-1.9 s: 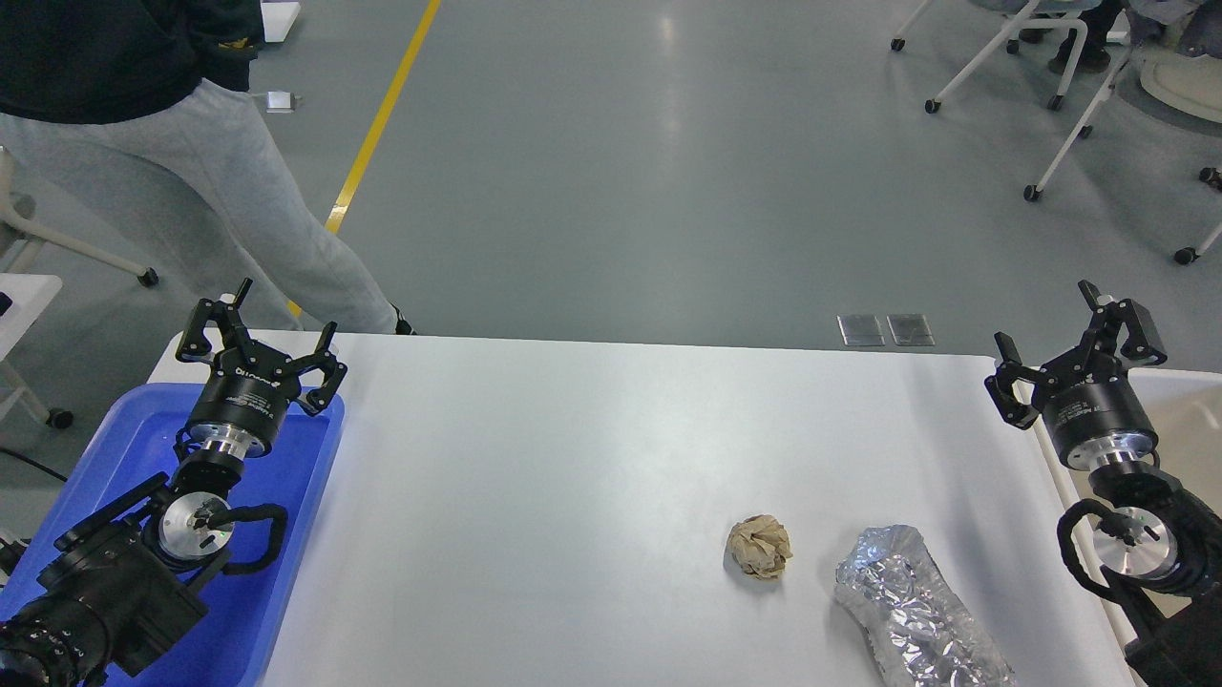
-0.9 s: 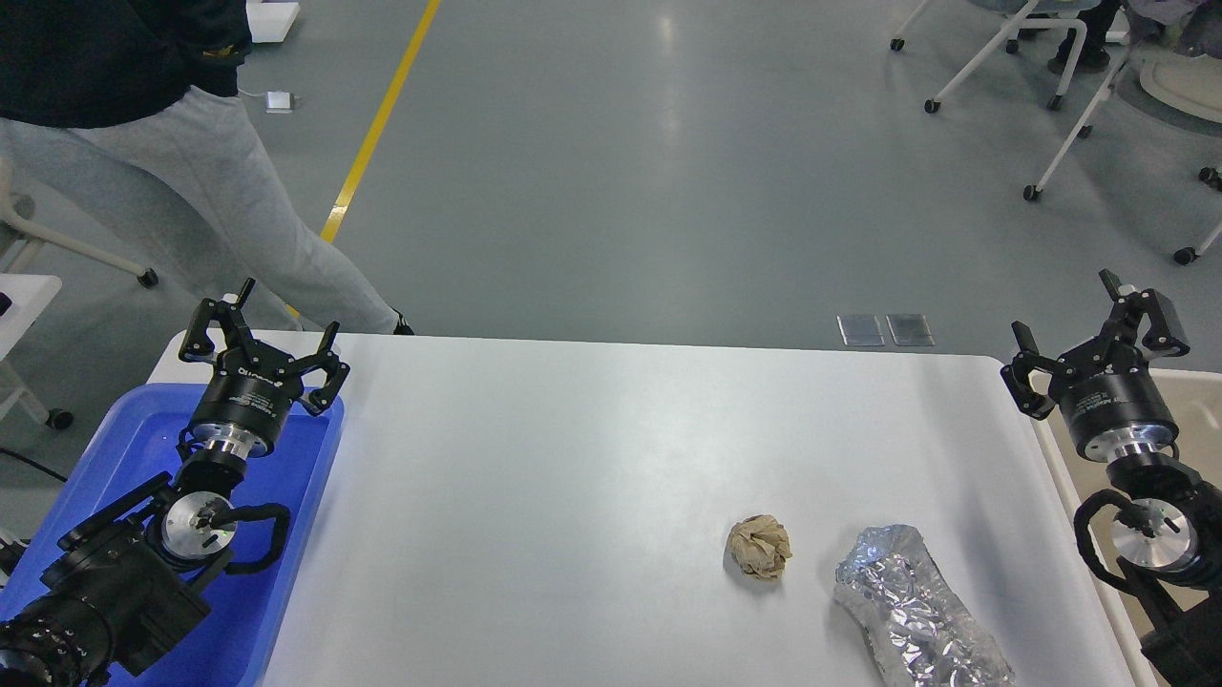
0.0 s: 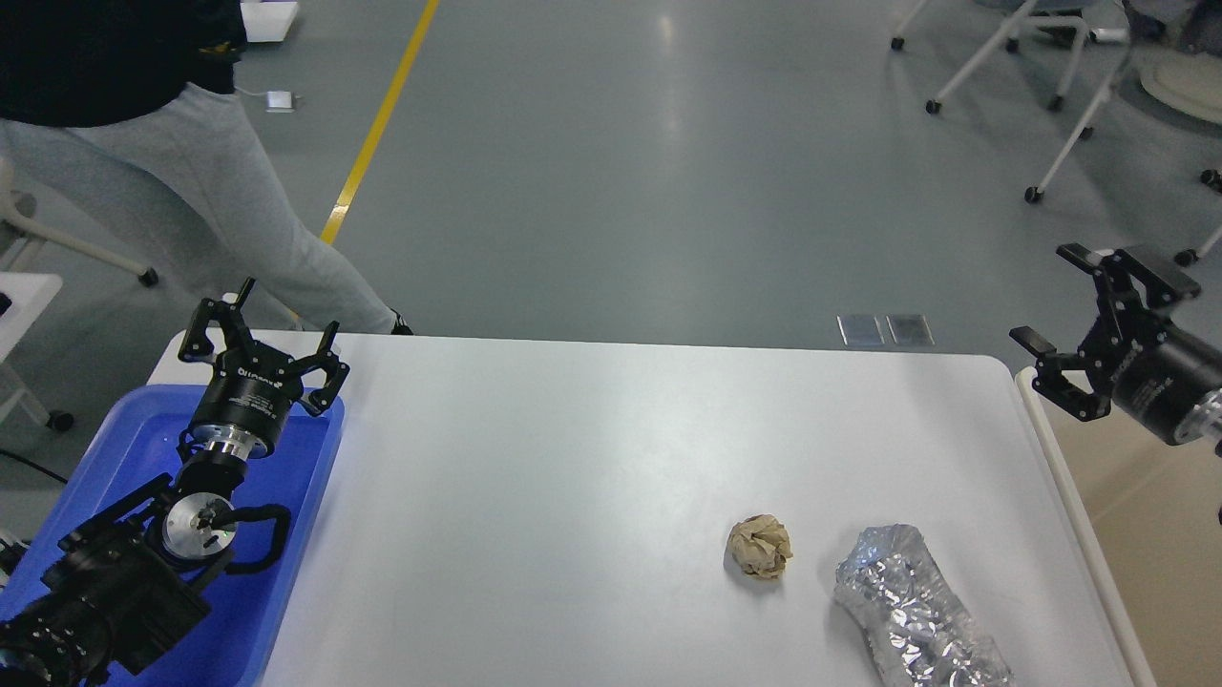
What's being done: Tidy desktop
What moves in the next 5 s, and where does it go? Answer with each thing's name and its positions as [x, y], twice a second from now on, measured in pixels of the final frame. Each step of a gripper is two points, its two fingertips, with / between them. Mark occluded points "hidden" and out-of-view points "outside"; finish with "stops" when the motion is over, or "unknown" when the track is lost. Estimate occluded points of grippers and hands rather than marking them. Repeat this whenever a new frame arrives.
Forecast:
crumpled silver foil bag: [920, 614] [920, 614] [920, 614] [920, 614] [920, 614] [920, 614] [922, 614] [931, 611] [945, 601] [1025, 521] [1076, 451]
robot's right gripper: [1080, 235]/[1028, 309] [980, 300]/[999, 356] [934, 446]/[993, 445] [899, 548]/[956, 523] [904, 580]/[961, 551] [891, 580]/[947, 554] [897, 574]/[916, 565] [922, 572]/[922, 572] [931, 557]/[931, 557] [1004, 466]/[1004, 466] [1051, 395]/[1051, 395]

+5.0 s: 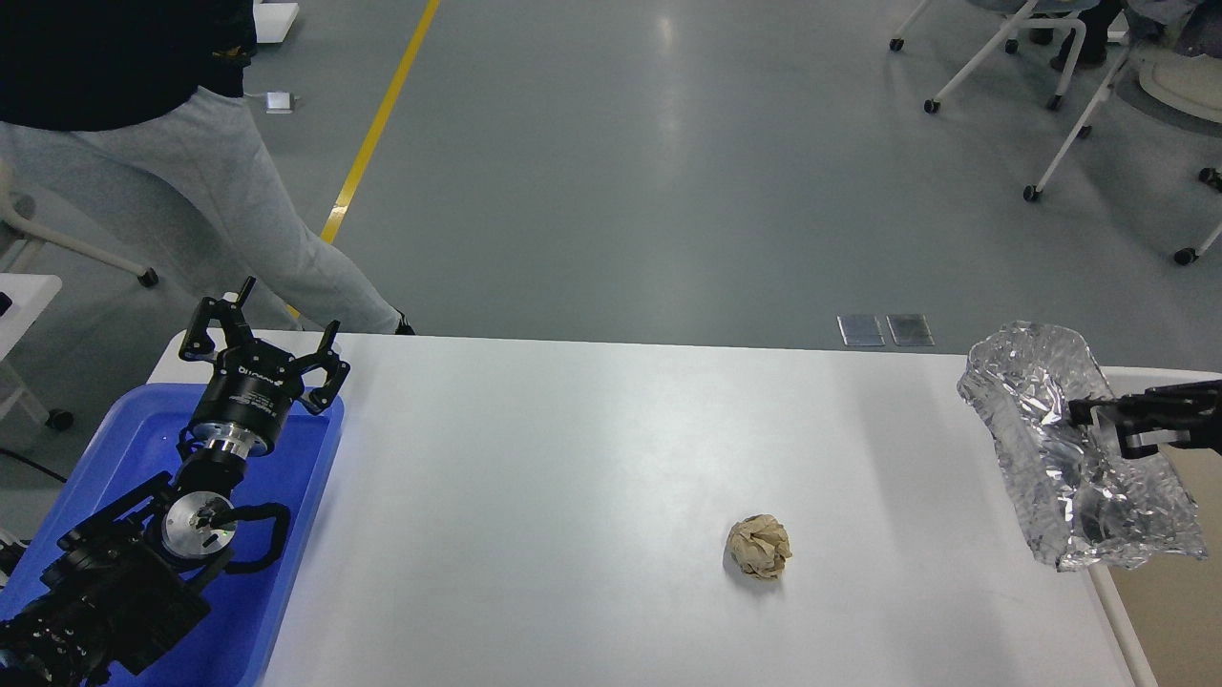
crumpled silver foil bag: [1077, 450] [1130, 403] [1197, 362] [1211, 393] [1214, 436] [1200, 475] [1180, 491] [1151, 480] hidden hidden hidden
robot's right gripper: [1051, 394]/[1051, 394] [1099, 367]/[1099, 367] outside outside outside outside outside outside outside outside outside/[1183, 403]

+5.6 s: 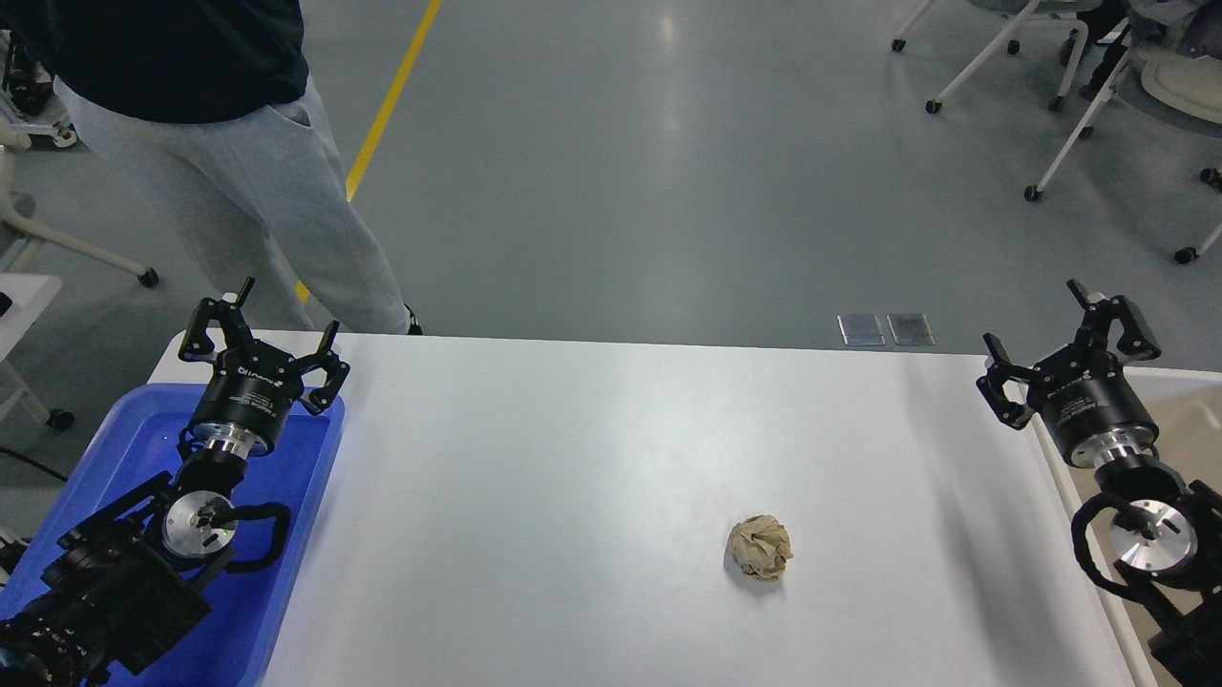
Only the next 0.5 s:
robot's right gripper: [1077, 283]/[1000, 328] [1044, 283]/[966, 325]

